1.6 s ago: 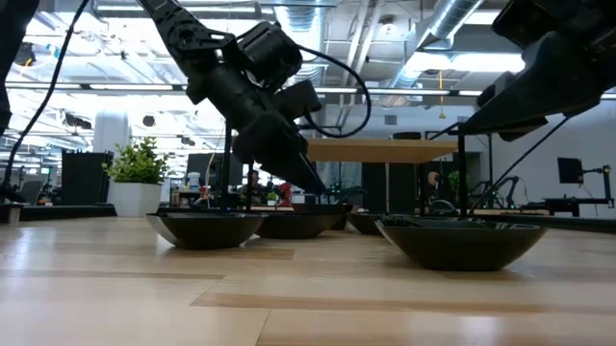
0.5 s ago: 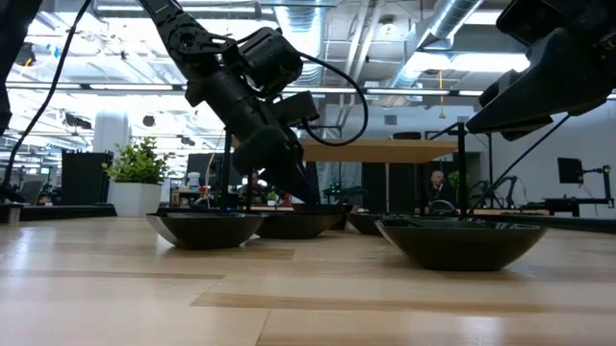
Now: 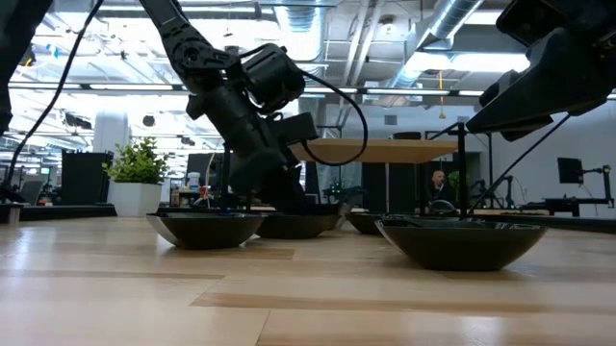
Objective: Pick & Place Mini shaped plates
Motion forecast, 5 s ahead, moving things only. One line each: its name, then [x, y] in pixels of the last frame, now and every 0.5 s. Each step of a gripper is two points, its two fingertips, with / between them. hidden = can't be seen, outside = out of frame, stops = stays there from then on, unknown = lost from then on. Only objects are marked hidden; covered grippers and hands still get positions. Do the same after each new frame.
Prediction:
small black square bowl: [318, 216] [317, 216] [316, 216] [315, 216] [315, 216] [315, 216] [315, 216] [315, 216] [315, 216] [315, 216] [319, 200]
robot's left gripper: [306, 270]/[304, 277] [307, 267]/[304, 274] [307, 266]/[304, 274] [310, 238]/[308, 245] [311, 247]/[306, 256] [310, 245]/[306, 255] [309, 250]/[304, 260] [305, 259]/[301, 270] [309, 256]/[306, 267] [307, 261]/[306, 264] [307, 254]/[307, 254]

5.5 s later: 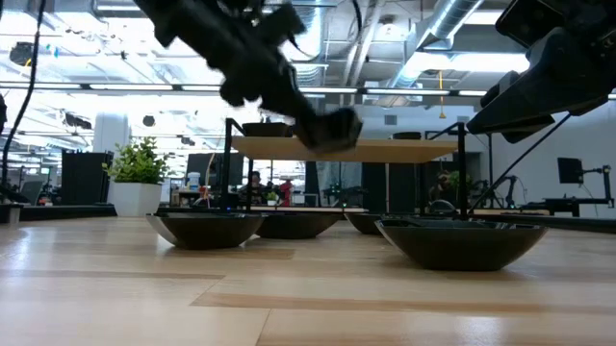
small black square bowl: [329, 132] [310, 79] [289, 37] [265, 42] [250, 63] [252, 76] [257, 97] [261, 117] [264, 130] stops
robot's left gripper: [317, 183]/[317, 183] [296, 103]/[295, 103] [281, 84]/[281, 84] [259, 80]/[259, 81] [249, 98]/[249, 98] [253, 115]/[253, 115] [263, 139]/[263, 140] [261, 141]/[261, 145] [258, 119]/[260, 121] [237, 120]/[234, 115] [201, 123]/[194, 115]
robot's right gripper: [477, 122]/[470, 129] [477, 122]/[470, 129] [477, 122]/[470, 129] [471, 122]/[465, 128] [471, 122]/[465, 128] [471, 122]/[465, 128] [470, 122]/[464, 128] [468, 122]/[462, 128] stops

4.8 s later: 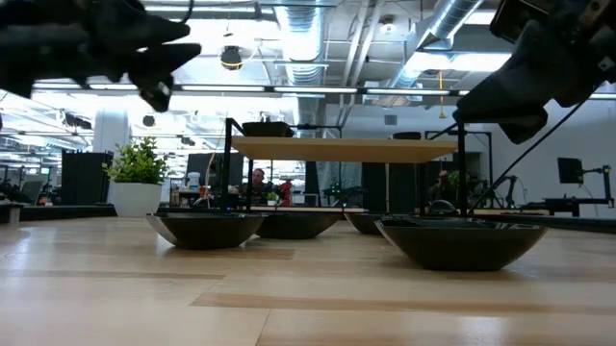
shallow black mini plate: [381, 223] [381, 223] [381, 223] [381, 223] [380, 223] [379, 223] [385, 213] [385, 210] [379, 218] [379, 224] [380, 224]
robot's left gripper: [199, 110]/[189, 100] [210, 132]/[204, 125] [211, 128]/[205, 120] stops
robot's right gripper: [458, 109]/[454, 117] [451, 155]/[448, 161] [421, 163]/[423, 165] [407, 181]/[411, 182] [400, 215]/[405, 215] [400, 217]/[404, 217] [397, 217]/[402, 218] [396, 238]/[401, 238] [396, 219]/[401, 219] [395, 217]/[400, 217] [400, 208]/[405, 209]

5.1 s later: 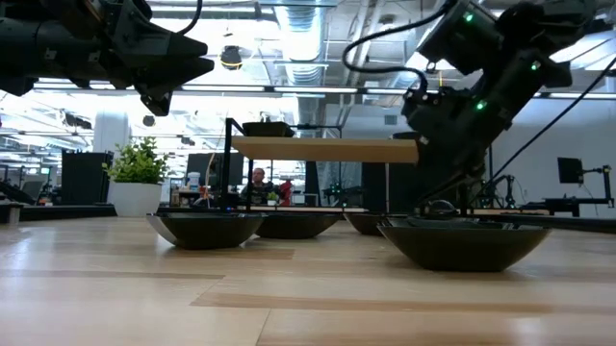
shallow black mini plate: [380, 224] [380, 224] [380, 224] [380, 224] [380, 224] [380, 224] [380, 224] [380, 224] [378, 224] [350, 193] [341, 162]
robot's left gripper: [210, 126]/[204, 118] [209, 124]/[201, 115] [214, 101]/[206, 91] [214, 107]/[208, 96] [223, 145]/[220, 139] stops
robot's right gripper: [401, 204]/[407, 204] [467, 178]/[469, 182] [496, 88]/[496, 107] [435, 134]/[448, 148] [402, 179]/[418, 186] [392, 214]/[406, 219] [392, 226]/[403, 229] [394, 226]/[401, 228] [394, 225]/[397, 226] [364, 187]/[364, 187] [340, 131]/[341, 131]

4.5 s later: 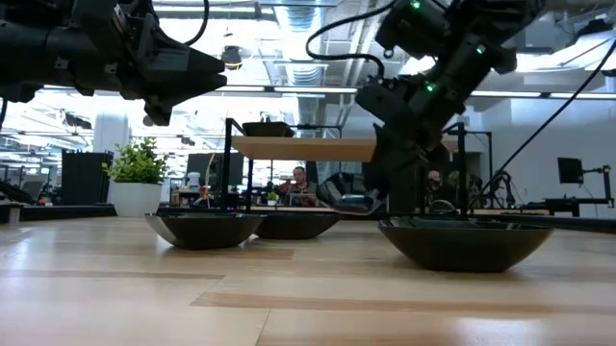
shallow black mini plate: [350, 193] [341, 162] [331, 131] [329, 122] [336, 130] [331, 133] stops
robot's left gripper: [223, 141]/[220, 135] [223, 142]/[220, 135] [225, 137]/[223, 129] [226, 136]/[223, 128] [226, 136]/[223, 128] [225, 136]/[223, 128] [222, 141]/[217, 133] [227, 129]/[222, 121] [230, 114]/[223, 105] stops
robot's right gripper: [364, 187]/[364, 187] [340, 131]/[341, 131] [333, 97]/[333, 98] [343, 120]/[343, 120] [344, 125]/[346, 126] [347, 122]/[351, 123] [375, 75]/[378, 76] [444, 114]/[445, 119] [460, 177]/[461, 180] [450, 183]/[454, 187] [453, 212]/[457, 215]

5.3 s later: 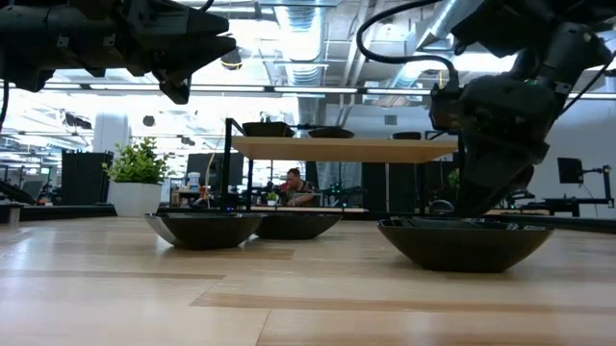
shallow black mini plate: [447, 234] [447, 234] [449, 234] [444, 232] [405, 173] [365, 114] [333, 72] [331, 100] [328, 128] stops
robot's left gripper: [230, 113]/[223, 104] [230, 113]/[223, 104] [230, 113]/[223, 104] [230, 112]/[223, 104] [230, 112]/[223, 103] [230, 112]/[223, 103] [230, 111]/[223, 103] [230, 112]/[223, 103] [230, 112]/[223, 103] [230, 112]/[223, 103] [228, 126]/[221, 119]
robot's right gripper: [457, 221]/[460, 226] [462, 222]/[463, 228] [460, 242]/[461, 246] [453, 230]/[454, 233] [439, 226]/[439, 226] [396, 132]/[396, 132] [342, 69]/[342, 69] [333, 111]/[333, 111] [346, 125]/[346, 125] [345, 125]/[349, 127] [356, 84]/[360, 86]

